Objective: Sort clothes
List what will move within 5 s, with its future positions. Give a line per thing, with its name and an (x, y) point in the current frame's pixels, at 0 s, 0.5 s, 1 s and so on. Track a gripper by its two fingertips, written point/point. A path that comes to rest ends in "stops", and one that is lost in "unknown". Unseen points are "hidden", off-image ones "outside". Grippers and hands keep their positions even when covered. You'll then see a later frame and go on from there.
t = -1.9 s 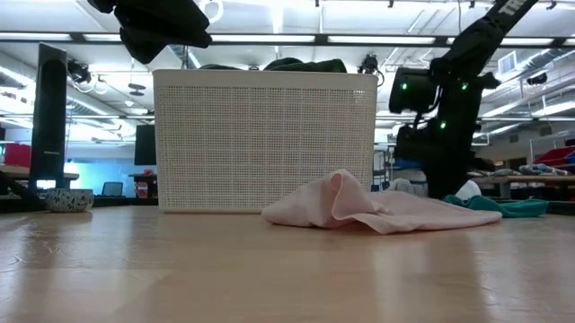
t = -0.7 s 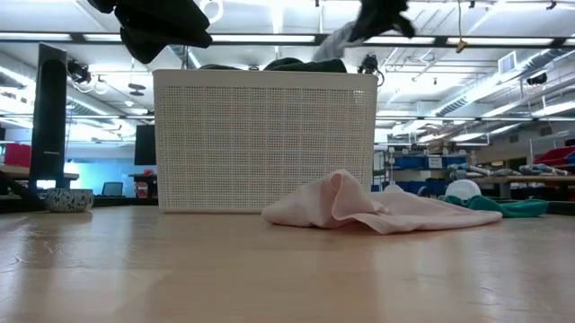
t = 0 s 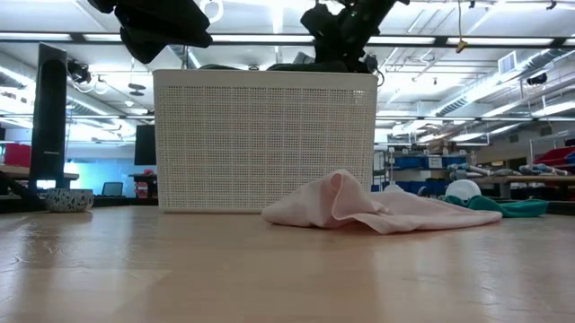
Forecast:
pink cloth: (376, 206) (376, 206) (376, 206) (376, 206) (379, 212) (394, 167) (337, 11) (304, 25) (323, 68) (316, 71) (323, 70)
robot's left gripper: (210, 43)/(207, 28) (211, 44)/(208, 29) (238, 60)/(237, 46) (312, 155)/(315, 152) (348, 218)/(355, 223) (369, 112)/(369, 112) outside outside (274, 108)/(274, 108) (265, 145)/(265, 145) (264, 122)/(270, 117)
robot's right gripper: (308, 91)/(314, 97) (330, 42)/(341, 57) (390, 35)/(401, 49) (439, 72)/(450, 88) (449, 87)/(460, 107) (470, 114)/(482, 135) (471, 120)/(482, 140) stops

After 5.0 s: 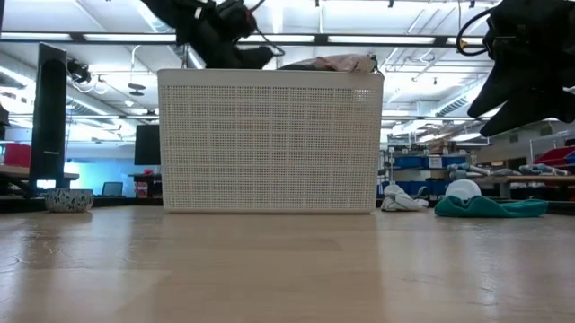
teal cloth: (491, 207) (491, 207) (491, 207) (468, 161) (431, 85) (402, 23) hidden hidden hidden hidden hidden
robot's left gripper: (264, 122)/(270, 117) (255, 58)/(259, 51) (206, 13)/(208, 2) (197, 16)/outside (203, 51)/(201, 35) (209, 69)/(208, 56) (217, 74)/(215, 64) (213, 72)/(210, 62) (169, 67)/(161, 57) (150, 77)/(144, 69) (141, 79)/(134, 71)
robot's right gripper: (467, 120)/(479, 138) (468, 121)/(480, 139) (473, 168)/(488, 179) (476, 217)/(494, 216) (448, 163)/(449, 162) (384, 5)/(384, 5) (297, 52)/(298, 52) (283, 119)/(291, 123) (284, 98)/(297, 106) (282, 88)/(294, 99) (283, 85)/(295, 96)

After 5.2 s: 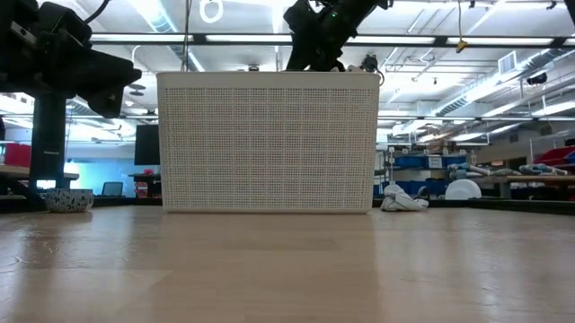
light gray sock: (402, 199) (402, 199) (402, 199) (402, 199) (405, 199) (411, 183) (402, 99) (336, 48) (291, 59) hidden hidden
robot's right gripper: (283, 83)/(294, 94) (296, 45)/(307, 59) (365, 76)/(382, 80) (380, 146)/(398, 149) (398, 197)/(417, 200) (420, 213)/(421, 213) (421, 90)/(421, 90) (346, 39)/(346, 39) (296, 56)/(300, 59) (307, 32)/(318, 45) (367, 13)/(376, 29)

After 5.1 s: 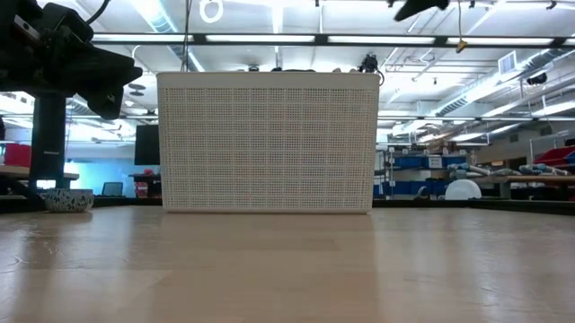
robot's right gripper: (382, 8)/(388, 25) (437, 27)/(440, 47) (446, 95)/(440, 119) (477, 116)/(457, 137) (483, 152)/(462, 159) (489, 163)/(466, 168) (482, 149)/(461, 159) (477, 141)/(457, 153) stops

